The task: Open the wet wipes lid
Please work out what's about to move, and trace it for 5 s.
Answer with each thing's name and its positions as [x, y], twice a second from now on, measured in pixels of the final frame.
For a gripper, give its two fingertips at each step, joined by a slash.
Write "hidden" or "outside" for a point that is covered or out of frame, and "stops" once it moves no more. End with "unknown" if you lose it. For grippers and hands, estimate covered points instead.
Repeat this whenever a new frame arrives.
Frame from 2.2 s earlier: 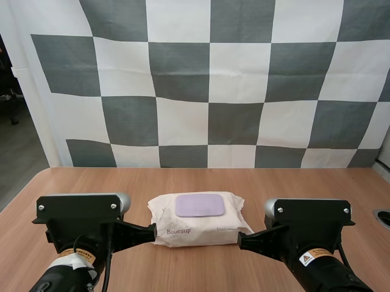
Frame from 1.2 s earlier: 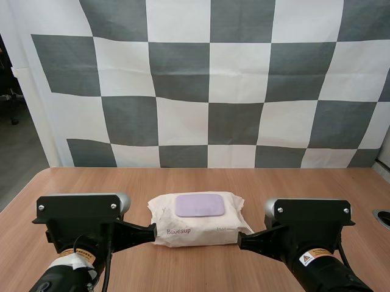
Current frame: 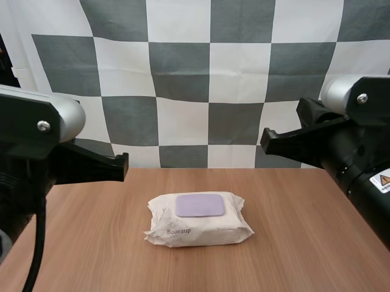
robot's left gripper: [73, 111]/[73, 111] [22, 124]/[22, 124] outside outside outside outside outside [53, 225]/[53, 225] [124, 203]/[124, 203] [138, 186]/[138, 186] [150, 215]/[152, 218]
robot's right gripper: [302, 111]/[302, 111] [304, 101]/[304, 101] [302, 105]/[302, 105] [301, 106]/[301, 106] [293, 107]/[293, 107] [292, 109]/[292, 109] [291, 113]/[291, 113] [292, 114]/[292, 114] [291, 119]/[291, 119] stops

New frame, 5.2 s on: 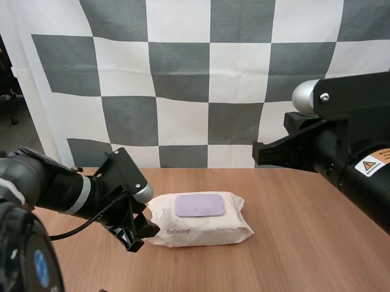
robot's left gripper: [143, 209]/[156, 232] [152, 218]/[166, 245] [147, 210]/[164, 235] [153, 214]/[168, 237] [161, 214]/[176, 238] [166, 223]/[182, 242] [170, 228]/[187, 245] [177, 229]/[184, 236] stops
robot's right gripper: [291, 118]/[291, 118] [291, 118]/[291, 118] [291, 118]/[291, 118] [291, 118]/[291, 118] [289, 123]/[289, 123] [289, 123]/[289, 123] [289, 123]/[289, 123] [285, 130]/[285, 130] [234, 188]/[234, 188] [225, 208]/[225, 208] [208, 210]/[208, 210]

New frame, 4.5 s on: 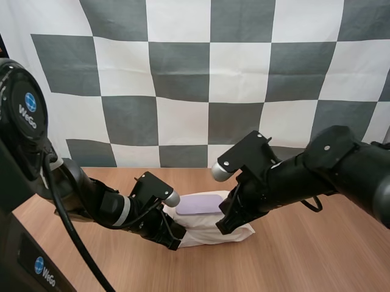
robot's right gripper: [225, 208]/[225, 208] [208, 210]/[208, 210] [199, 213]/[200, 212] [200, 225]/[206, 203] [204, 219]/[207, 194] [199, 218]/[203, 193] [204, 216]/[207, 191] [203, 214]/[206, 193] [204, 206]/[205, 198] stops

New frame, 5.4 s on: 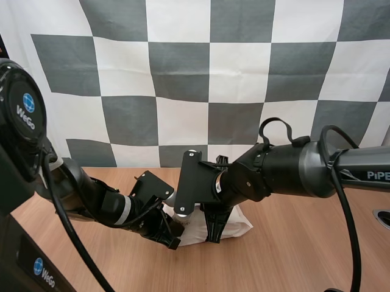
purple wipes lid: hidden hidden [195, 190] [194, 186] [193, 182] [192, 181] [191, 182] [190, 184] [190, 184] [191, 188] [191, 188]
robot's right gripper: [206, 204]/[207, 200] [205, 196]/[205, 195] [203, 193]/[204, 192] [202, 180]/[202, 180] [200, 176]/[200, 176] [201, 175]/[201, 174] [209, 174]/[209, 174] [207, 169]/[207, 169] [207, 176]/[207, 176] [208, 182]/[208, 182] [208, 159]/[208, 159]

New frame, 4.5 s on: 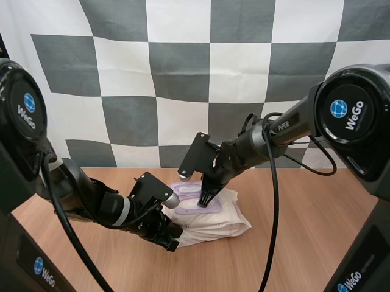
purple wipes lid: [191, 188] [191, 188] [192, 188] [192, 187] [198, 185] stops
robot's left gripper: [178, 234]/[180, 236] [178, 234]/[180, 236] [179, 237]/[180, 239] [174, 234]/[187, 250] [172, 206]/[187, 224] [142, 137]/[164, 155] [142, 93]/[175, 111] [149, 86]/[184, 101] [164, 83]/[199, 100] [183, 101]/[214, 123] [191, 110]/[205, 122]
robot's right gripper: [208, 182]/[208, 182] [208, 159]/[208, 159] [220, 130]/[220, 130] [236, 135]/[236, 135] [249, 112]/[249, 112] [276, 87]/[276, 87] [294, 73]/[294, 73] [284, 95]/[284, 95] [289, 92]/[289, 92] [300, 122]/[300, 122] [306, 143]/[306, 143]

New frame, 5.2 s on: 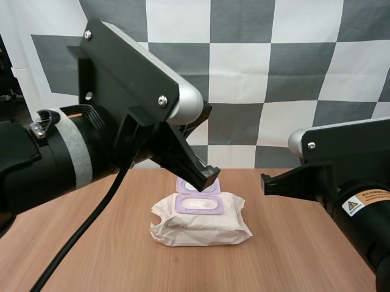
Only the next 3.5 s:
robot's left gripper: [201, 112]/[202, 112] [166, 81]/[166, 81] [104, 112]/[104, 112] [110, 180]/[110, 180] [108, 202]/[109, 202] [109, 208]/[110, 208] stops
robot's right gripper: [304, 148]/[304, 148] [302, 135]/[302, 135] [299, 131]/[299, 131] [284, 175]/[284, 175] [278, 207]/[278, 207] [278, 217]/[278, 217] stops

